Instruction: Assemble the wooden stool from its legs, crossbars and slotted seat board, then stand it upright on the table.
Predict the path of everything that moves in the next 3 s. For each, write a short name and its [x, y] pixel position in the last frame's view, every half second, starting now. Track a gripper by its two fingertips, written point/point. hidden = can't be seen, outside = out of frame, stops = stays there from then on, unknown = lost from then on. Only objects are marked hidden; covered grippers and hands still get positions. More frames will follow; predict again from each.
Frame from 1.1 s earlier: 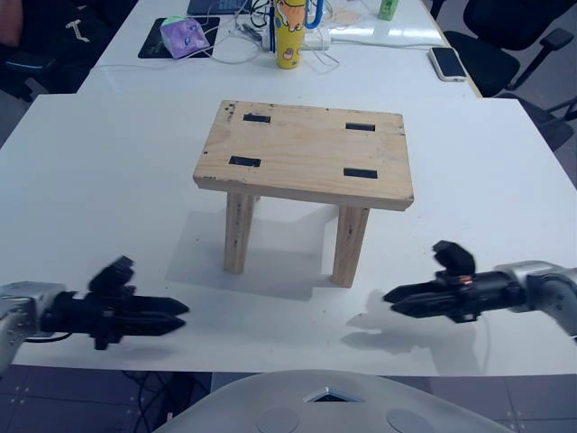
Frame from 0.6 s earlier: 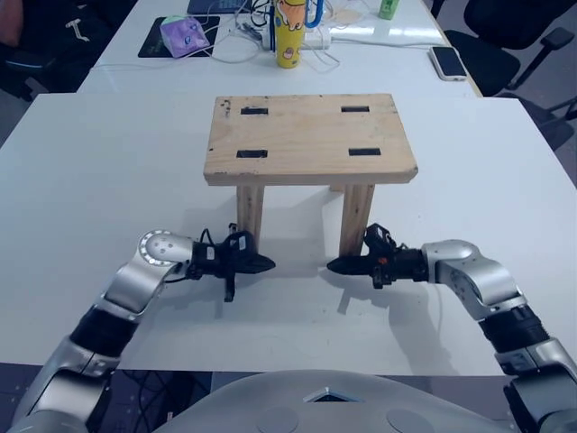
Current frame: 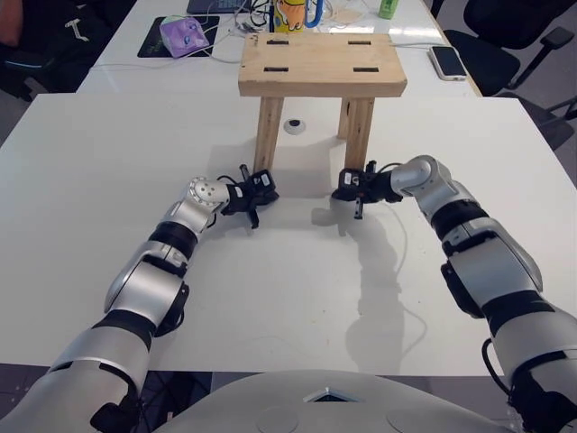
wooden stool: [319, 96] [313, 86] stops
left gripper: [279, 195]/[277, 198] [286, 175]/[284, 178] [253, 165]/[256, 168] [267, 142]/[270, 144] [269, 134]/[273, 136] [264, 137]/[267, 138] [261, 138]/[264, 139]
right gripper: [332, 193]/[333, 196] [317, 174]/[317, 177] [313, 189]/[311, 193] [336, 171]/[333, 174] [348, 162]/[344, 164] [352, 158]/[348, 160] [354, 155]/[350, 157]

